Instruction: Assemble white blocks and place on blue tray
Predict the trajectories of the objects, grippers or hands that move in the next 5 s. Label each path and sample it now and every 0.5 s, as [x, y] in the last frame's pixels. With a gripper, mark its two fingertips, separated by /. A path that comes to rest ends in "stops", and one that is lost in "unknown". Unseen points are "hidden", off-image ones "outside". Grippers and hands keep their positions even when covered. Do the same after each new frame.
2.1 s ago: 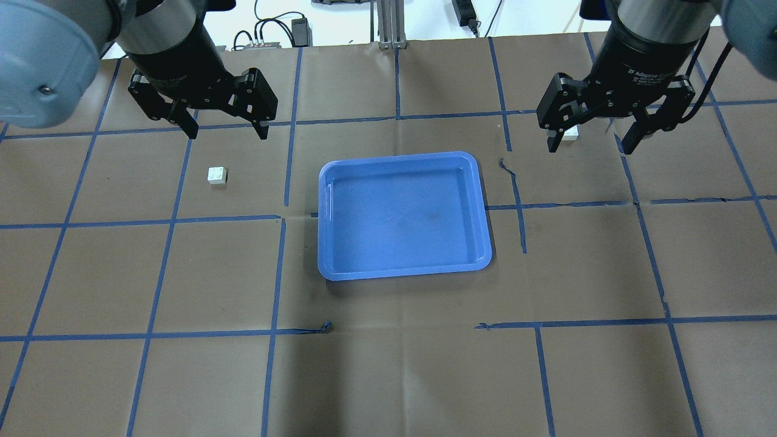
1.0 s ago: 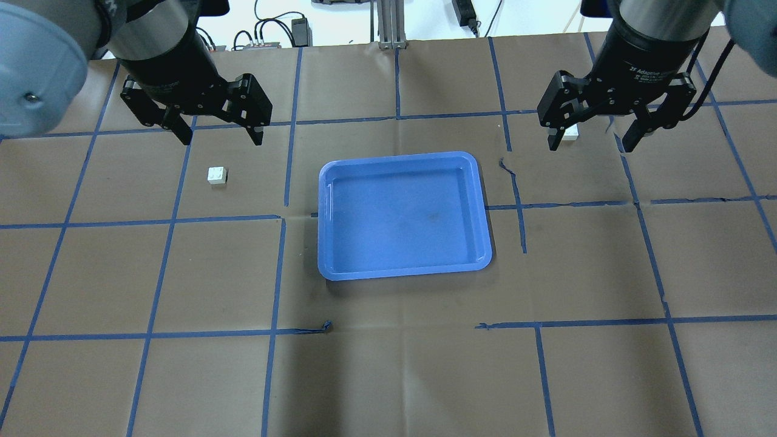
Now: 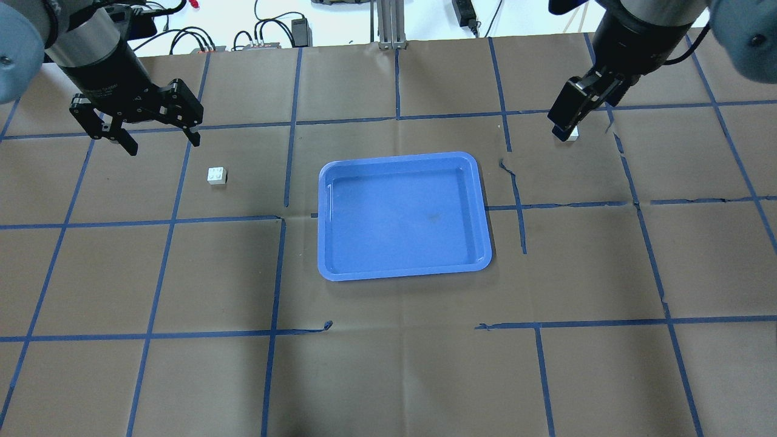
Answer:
white block: [568, 132] [568, 132] [568, 132] [568, 132] [568, 132] [568, 132] [568, 132] [568, 132] [568, 132] [569, 131] [576, 115]
robot's left gripper: [139, 151]/[196, 142] [165, 149]/[212, 142] [179, 161]/[221, 157] [190, 168]/[229, 167] [199, 175]/[235, 174] [208, 172]/[228, 172] [213, 168]/[227, 169] [276, 152]/[288, 160] [354, 177]/[359, 190] [396, 205]/[397, 220] [396, 216]/[396, 230]
robot's right gripper: [561, 134]/[607, 103] [611, 125]/[622, 79] [652, 93]/[639, 49] [641, 74]/[627, 36] [621, 101]/[610, 67] [600, 121]/[593, 88] [584, 137]/[578, 103] [577, 146]/[571, 112] [573, 145]/[569, 118] [570, 138]/[568, 125] [577, 124]/[574, 111]

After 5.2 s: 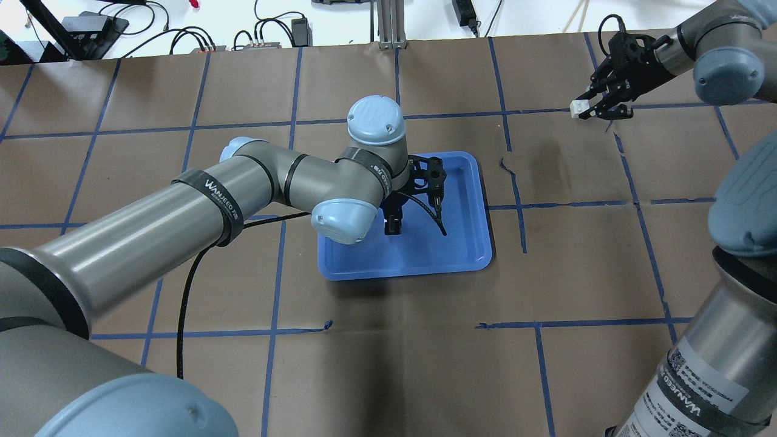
white block: [579, 109] [585, 107] [580, 120] [532, 141] [469, 161] [426, 193] [419, 215] [412, 222] [405, 223] stops
robot's left gripper: [395, 215]/[396, 230] [394, 214]/[395, 232] [377, 185]/[383, 225] [300, 166]/[313, 209] [227, 156]/[256, 199] [181, 142]/[239, 156] [155, 144]/[222, 143] [166, 150]/[232, 145] [159, 146]/[224, 140] [152, 146]/[218, 139] [149, 147]/[215, 140]
robot's right gripper: [581, 116]/[579, 102] [591, 106]/[588, 91] [582, 131]/[579, 116] [539, 151]/[535, 136] [464, 170]/[462, 155] [426, 202]/[425, 187] [421, 224]/[420, 209] [414, 232]/[412, 216] [407, 232]/[406, 217] stops

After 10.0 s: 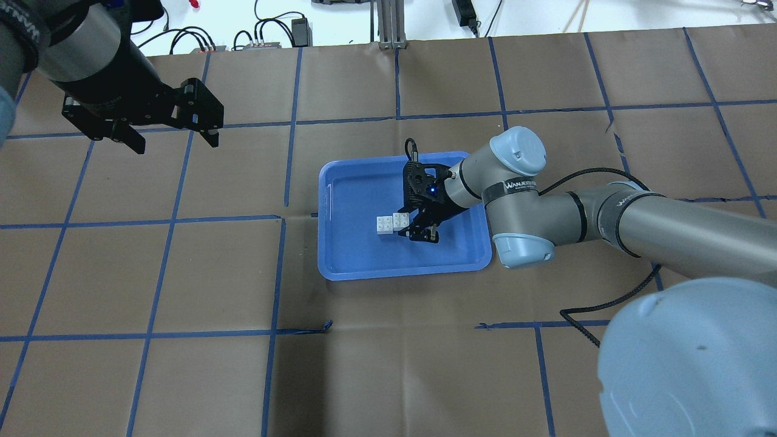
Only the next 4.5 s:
robot's right gripper: [401, 233]/[401, 215] [401, 235]/[401, 213] [403, 235]/[403, 206] [414, 226]/[418, 186] [429, 200]/[449, 166] [452, 160]/[491, 136] [485, 129]/[538, 117] [520, 100]/[582, 96] [549, 95]/[617, 94] [552, 120]/[620, 122]

